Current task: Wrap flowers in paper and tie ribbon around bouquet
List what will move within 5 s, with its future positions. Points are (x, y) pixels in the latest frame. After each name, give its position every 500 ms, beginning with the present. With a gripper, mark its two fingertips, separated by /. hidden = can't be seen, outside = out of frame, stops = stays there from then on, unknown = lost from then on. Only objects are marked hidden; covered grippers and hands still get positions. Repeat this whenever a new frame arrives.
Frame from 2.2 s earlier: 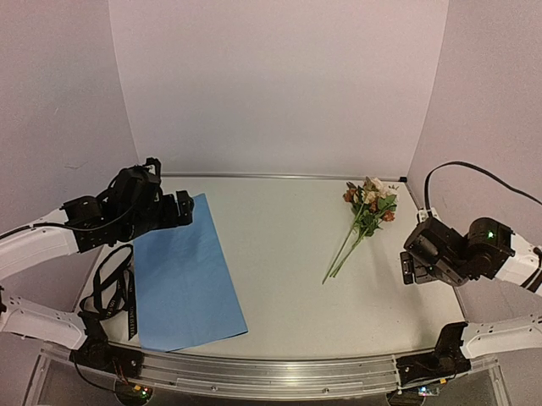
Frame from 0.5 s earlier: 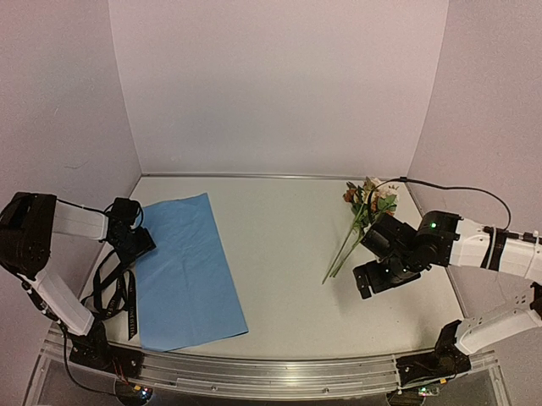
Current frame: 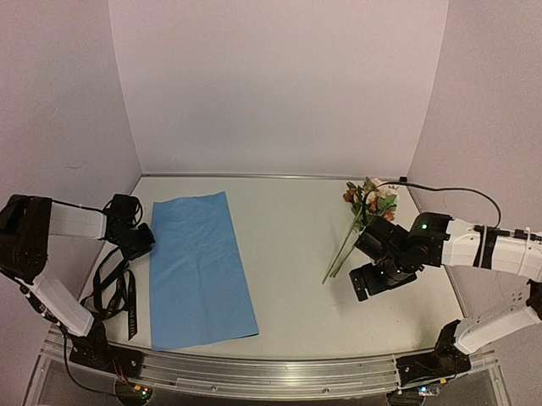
blue wrapping paper: (200, 272) (200, 272) (201, 272) (208, 272) (206, 268) (201, 265) (206, 268) (215, 272) (223, 277) (231, 279) (239, 278)
left gripper: (151, 231)/(154, 247) (155, 234)/(160, 247) (160, 236)/(166, 247) (164, 242)/(169, 249) (173, 228)/(177, 233) (184, 209)/(187, 213) (199, 207)/(201, 211) (215, 209)/(217, 213) (231, 211)/(233, 215) (242, 213)/(244, 216) (249, 214)/(251, 218)
right gripper: (361, 300)/(351, 272) (312, 298)/(309, 271) (262, 297)/(265, 270) (245, 298)/(254, 271) (239, 296)/(248, 269) (233, 294)/(242, 267) (235, 284)/(238, 261) (239, 272)/(235, 255) (243, 259)/(233, 248) (247, 253)/(233, 244) (251, 253)/(237, 242)

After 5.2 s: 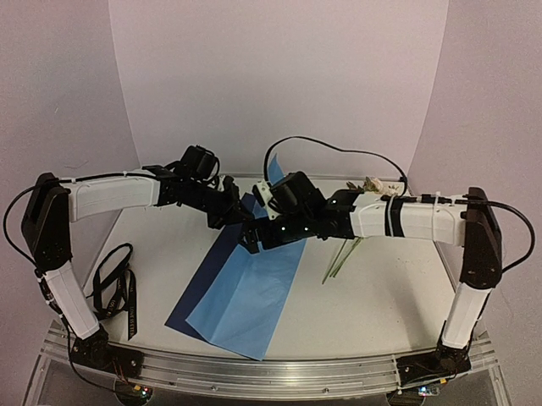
blue wrapping paper: (243, 277) (245, 277) (246, 276) (246, 274) (249, 267) (256, 281) (264, 297) (272, 312) (292, 296) stops
left gripper: (252, 215)/(253, 218) (267, 234)/(270, 239) (278, 245)/(281, 252) (283, 240)/(286, 249) (231, 239)/(239, 254) (219, 237)/(229, 253) (214, 233)/(225, 252) (213, 226)/(224, 247) (266, 163)/(275, 192) (304, 153)/(295, 190) (317, 164)/(306, 200)
right gripper: (253, 253)/(239, 242) (274, 213)/(285, 186) (286, 207)/(297, 179) (301, 207)/(302, 198) (348, 245)/(349, 241) (357, 262)/(358, 257) (359, 275)/(359, 270) (361, 285)/(360, 275) (359, 249)/(355, 196) (357, 247)/(352, 201) (353, 253)/(342, 212)

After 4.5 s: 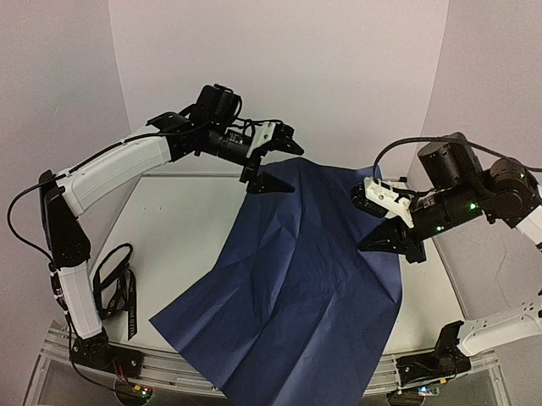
blue wrapping paper: (292, 292) (294, 294) (293, 295) (292, 279) (260, 200) (251, 230) (241, 250) (241, 244) (246, 249) (243, 254) (241, 258)
left gripper: (303, 152)/(295, 189) (317, 163)/(305, 200) (320, 178)/(316, 195) (326, 170)/(327, 175) (215, 150)/(215, 155) (178, 214)/(177, 221) (165, 253)/(163, 260) (162, 248)/(160, 255) (159, 255)/(160, 260) (160, 254)/(162, 259) (153, 233)/(159, 244)
right gripper: (357, 247)/(353, 200) (353, 253)/(342, 211) (353, 258)/(339, 214) (352, 251)/(340, 197) (374, 254)/(358, 223) (367, 266)/(357, 238) (357, 269)/(356, 241) (342, 238)/(347, 217) (338, 236)/(342, 217) (341, 236)/(346, 221) (346, 236)/(352, 229)

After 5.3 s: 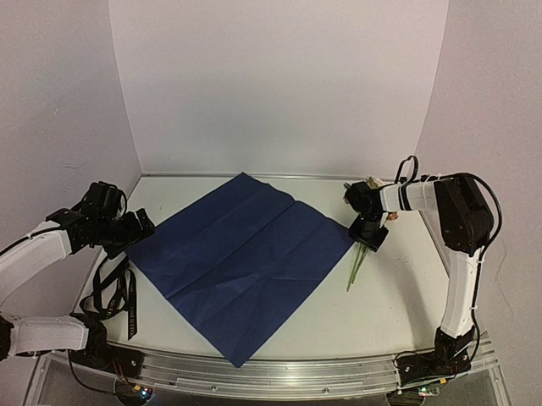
blue wrapping paper: (240, 261) (240, 261) (240, 261) (242, 261) (246, 264) stops
white flower stems: (368, 221) (385, 228) (393, 234) (395, 237) (397, 236) (394, 220) (370, 194) (293, 182) (256, 187) (251, 196) (249, 204)
orange flower stem: (366, 226) (383, 232) (390, 236) stops
left gripper: (146, 212)/(155, 231) (174, 218)/(183, 235) (220, 226)/(224, 244) (260, 237)/(259, 256) (277, 249)/(274, 269) (273, 232)/(273, 252) (247, 213)/(251, 232) (202, 235)/(209, 252) (192, 247)/(198, 263) (188, 248)/(195, 265) (187, 247)/(194, 264)
right gripper: (351, 237)/(357, 235) (370, 250)/(376, 251) (383, 254)/(389, 257) (389, 254)/(395, 256) (390, 252)/(397, 255) (387, 242)/(393, 243) (366, 222)/(370, 223) (288, 208)/(292, 207) (250, 210)/(254, 208) (244, 215)/(251, 211) (267, 221)/(278, 207)

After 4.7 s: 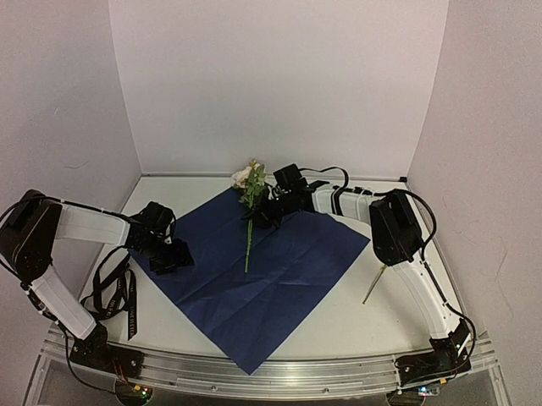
orange flower stem: (390, 237) (390, 237) (390, 237) (390, 237) (390, 237) (390, 226) (367, 200) (290, 188) (274, 197) (264, 208) (264, 215)
left gripper: (187, 247)/(194, 264) (187, 247)/(194, 264) (187, 247)/(194, 264) (187, 245)/(194, 262) (188, 236)/(195, 253) (188, 232)/(196, 249) stops
right gripper: (243, 218)/(252, 212) (283, 222)/(295, 204) (335, 233)/(351, 221) (381, 247)/(400, 253) (384, 253)/(393, 256) (385, 243)/(390, 243) (364, 219)/(368, 218) (290, 209)/(294, 205) (273, 216)/(276, 213) (263, 226)/(266, 222) (264, 232)/(268, 226)

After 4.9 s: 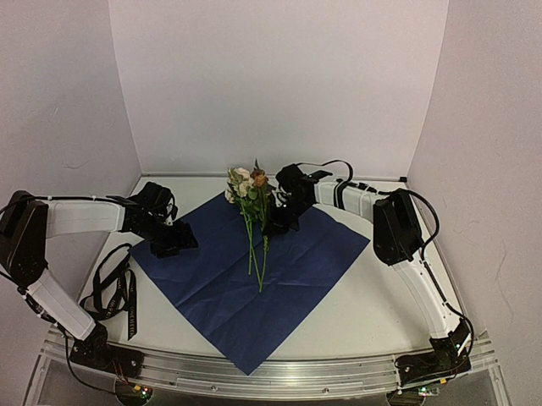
white flower stems: (247, 210) (247, 210) (247, 210) (247, 210) (247, 210) (248, 210) (252, 210) (253, 212) (252, 213) (250, 214) (262, 215)
orange flower stem: (264, 215) (263, 216) (262, 217) (262, 217) (262, 217) (263, 217) (268, 216) (271, 218) (270, 220) (270, 220) (284, 226)
left gripper: (190, 228)/(198, 246) (191, 228)/(200, 246) (193, 228)/(203, 245) (221, 237)/(229, 256) (235, 246)/(240, 264) (248, 253)/(251, 269) (261, 255)/(263, 270) (261, 259)/(263, 275) (265, 250)/(265, 267) (273, 239)/(271, 255) (265, 241)/(261, 257)
right gripper: (263, 233)/(266, 229) (268, 230)/(273, 217) (273, 226)/(280, 205) (293, 260)/(297, 235) (302, 266)/(302, 245) (311, 273)/(309, 255) (326, 284)/(325, 266) (341, 291)/(341, 271) (335, 281)/(338, 261) (322, 270)/(328, 250) (325, 267)/(330, 250)

